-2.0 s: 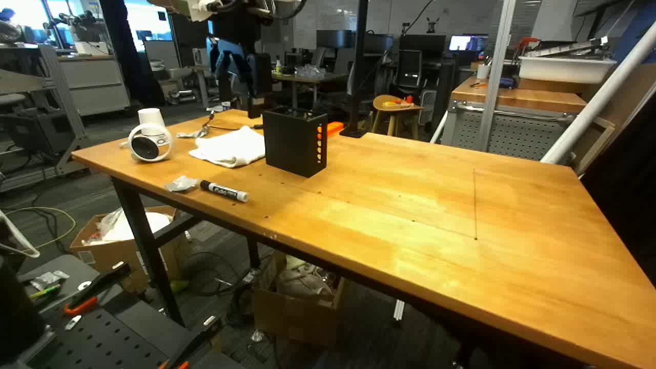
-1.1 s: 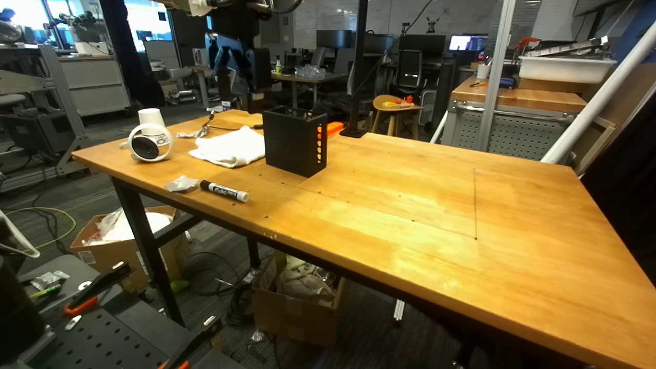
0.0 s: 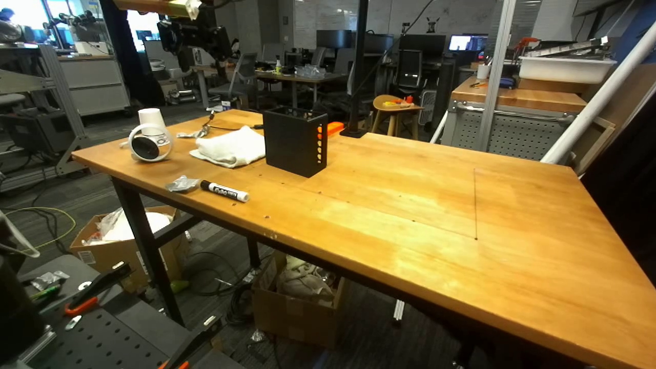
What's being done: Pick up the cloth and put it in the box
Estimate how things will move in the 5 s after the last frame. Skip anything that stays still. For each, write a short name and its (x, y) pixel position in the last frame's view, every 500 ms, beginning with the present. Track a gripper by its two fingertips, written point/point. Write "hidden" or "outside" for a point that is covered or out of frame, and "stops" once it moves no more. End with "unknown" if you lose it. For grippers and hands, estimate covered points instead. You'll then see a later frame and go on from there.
white cloth: (231, 147) (231, 147) (231, 147) (232, 148) (236, 146) (245, 132) (266, 97) (279, 87) (285, 106) (287, 115) (280, 111)
gripper: (222, 76)/(189, 72) (243, 107)/(211, 105) (253, 141)/(222, 142) (253, 149)/(228, 152) (244, 153)/(236, 153) (247, 129)/(240, 129) (262, 85)/(255, 85) (294, 82)/(287, 82) (294, 109)/(288, 109) (297, 127)/(291, 127) (282, 131)/(275, 130)

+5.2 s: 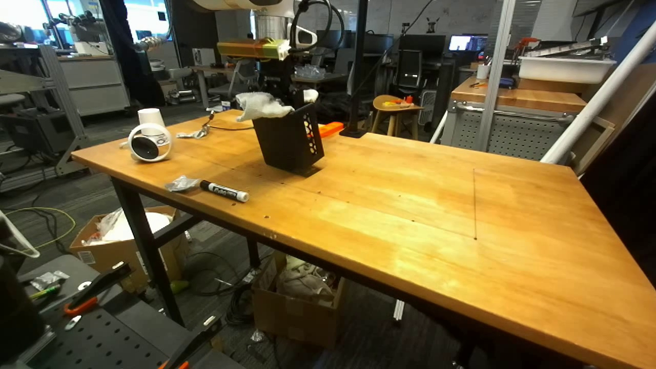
white cloth: (276, 109) (277, 112) (278, 116) (279, 118) (279, 118) (279, 118) (282, 116) (283, 116) (279, 122) stops
black box: (287, 136) (287, 139) (287, 141) (287, 142) (287, 142) (287, 142) (287, 142) (282, 142) (275, 142) stops
gripper: (280, 131)/(274, 130) (291, 124)/(280, 123) (309, 82)/(280, 80) (308, 66)/(284, 66) (291, 71)/(288, 71) (279, 91)/(278, 91) (286, 113)/(285, 113) (280, 142)/(280, 142) (278, 148)/(278, 148) (283, 131)/(283, 131) (294, 105)/(294, 105)

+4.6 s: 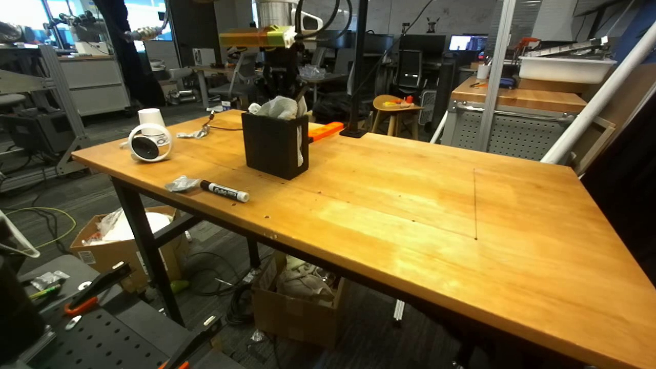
white cloth: (280, 122) (280, 122) (280, 122) (280, 122) (280, 122) (280, 124) (280, 128) (278, 131) (272, 134) (266, 136) (263, 137)
black box: (276, 144) (276, 144) (276, 144) (276, 144) (276, 144) (276, 143) (275, 143) (273, 142) (267, 141) (262, 139) (259, 138)
gripper: (285, 124)/(285, 124) (296, 103)/(296, 103) (298, 102)/(298, 102) (288, 108)/(288, 108) (280, 108)/(280, 108) (278, 115)/(277, 115) (277, 118)/(277, 118) (265, 132)/(265, 132) (259, 145)/(259, 145) (262, 133)/(261, 133) (271, 89)/(271, 89)

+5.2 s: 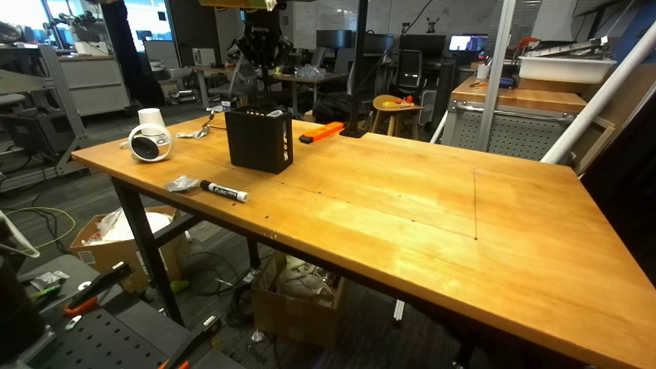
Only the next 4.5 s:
gripper: (270, 86)/(270, 86) (263, 98)/(263, 98) (269, 116)/(269, 115) (269, 121)/(269, 121) (267, 129)/(266, 129) (265, 140)/(264, 140) (258, 143)/(258, 142) (265, 122)/(265, 122) (274, 68)/(273, 68) (275, 56)/(265, 55)

